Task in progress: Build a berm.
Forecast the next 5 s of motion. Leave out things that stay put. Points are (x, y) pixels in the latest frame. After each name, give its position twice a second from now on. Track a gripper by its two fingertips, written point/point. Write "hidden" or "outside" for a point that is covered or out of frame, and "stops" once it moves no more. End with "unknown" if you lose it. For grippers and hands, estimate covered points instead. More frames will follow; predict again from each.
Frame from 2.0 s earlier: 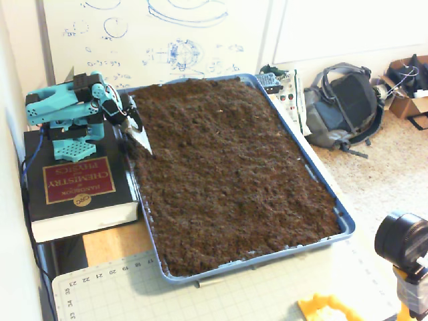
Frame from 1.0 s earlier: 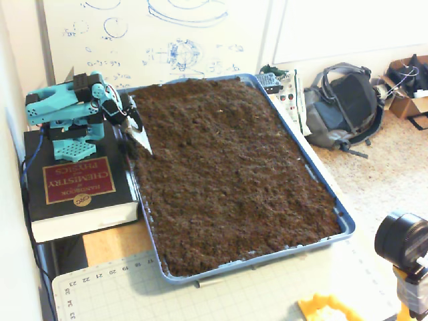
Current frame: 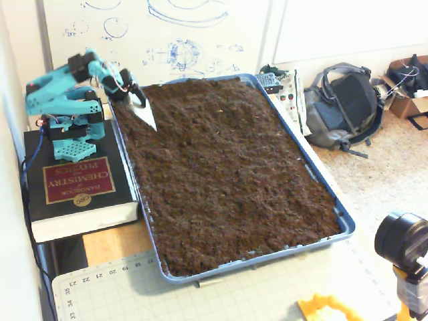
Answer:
metal scoop blade: (143, 111) (135, 107) (126, 103) (121, 110) (125, 113) (136, 115) (152, 114) (172, 106) (173, 98) (144, 107) (147, 115)
robot gripper: (137, 109)/(144, 106) (133, 107)/(140, 106) (128, 105)/(135, 105) (124, 108)/(131, 111) (129, 111)/(136, 113) (139, 113)/(146, 114) (154, 112)/(161, 112) (173, 104)/(181, 102) (172, 96)/(179, 93) (145, 106)/(152, 104) (147, 113)/(155, 111)

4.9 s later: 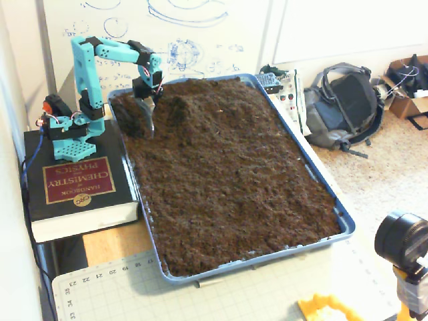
metal scoop blade: (146, 114) (147, 120) (151, 122) (167, 111) (175, 101) (162, 90) (148, 104) (146, 120) (147, 125) (152, 127) (165, 122)
robot gripper: (147, 112)/(154, 110) (148, 117)/(155, 116) (152, 119)/(159, 118) (169, 109)/(176, 106) (176, 99)/(183, 96) (163, 89)/(169, 86) (149, 102)/(156, 100) (146, 118)/(154, 116) (147, 123)/(155, 121) (153, 125)/(160, 123) (165, 121)/(173, 118)

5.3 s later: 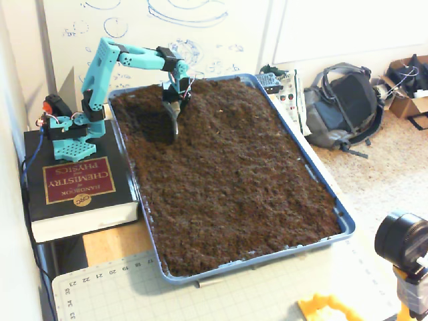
metal scoop blade: (173, 117) (176, 101) (161, 101) (148, 124) (148, 134) (146, 138) (149, 143) (153, 146) (160, 145) (169, 142) (180, 129)
robot gripper: (174, 116)/(181, 113) (176, 99)/(184, 96) (162, 99)/(169, 95) (149, 122)/(157, 119) (149, 131)/(157, 128) (148, 136)/(155, 133) (150, 140)/(158, 137) (155, 143)/(162, 140) (161, 142)/(169, 139) (171, 139)/(179, 135) (181, 127)/(189, 122)

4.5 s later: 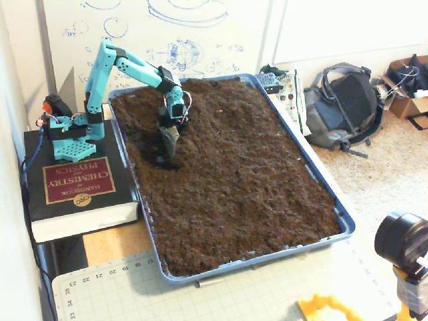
metal scoop blade: (169, 142) (180, 129) (189, 113) (178, 105) (157, 120) (156, 138) (156, 155) (159, 160) (162, 164) (172, 160) (184, 154)
robot gripper: (171, 139)/(179, 135) (181, 127)/(189, 122) (188, 110)/(196, 105) (177, 102)/(184, 98) (158, 117)/(166, 112) (157, 135)/(165, 129) (156, 152)/(165, 146) (160, 156)/(168, 151) (163, 161)/(171, 156) (172, 157)/(180, 152) (184, 151)/(192, 145)

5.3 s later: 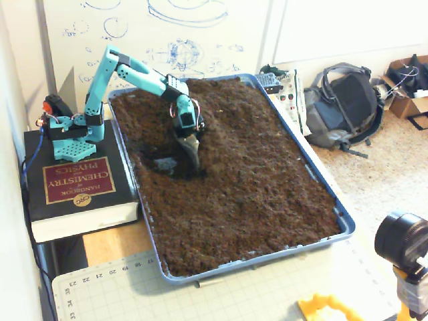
metal scoop blade: (191, 150) (191, 133) (193, 112) (203, 81) (210, 83) (210, 93) (219, 96) (216, 109) (212, 110) (208, 110) (204, 104)
robot gripper: (191, 148)/(199, 142) (191, 130)/(199, 124) (190, 109)/(198, 103) (197, 79)/(203, 75) (203, 81)/(209, 76) (203, 90)/(209, 86) (212, 93)/(218, 89) (210, 106)/(217, 101) (208, 107)/(214, 103) (205, 107)/(212, 103) (202, 102)/(208, 99)

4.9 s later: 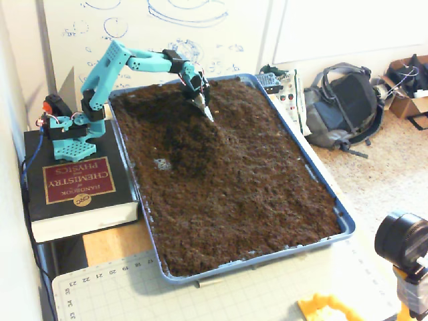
metal scoop blade: (203, 107) (205, 91) (225, 69) (237, 90) (243, 110) (233, 140) (233, 140) (232, 141) (228, 140) (222, 138) (221, 133)
robot gripper: (201, 105)/(208, 102) (203, 88)/(210, 84) (219, 66)/(227, 60) (230, 86)/(237, 82) (237, 106)/(244, 102) (229, 136)/(237, 132) (230, 137)/(238, 133) (229, 138)/(237, 133) (226, 137)/(234, 133) (220, 135)/(228, 131) (220, 129)/(228, 125)

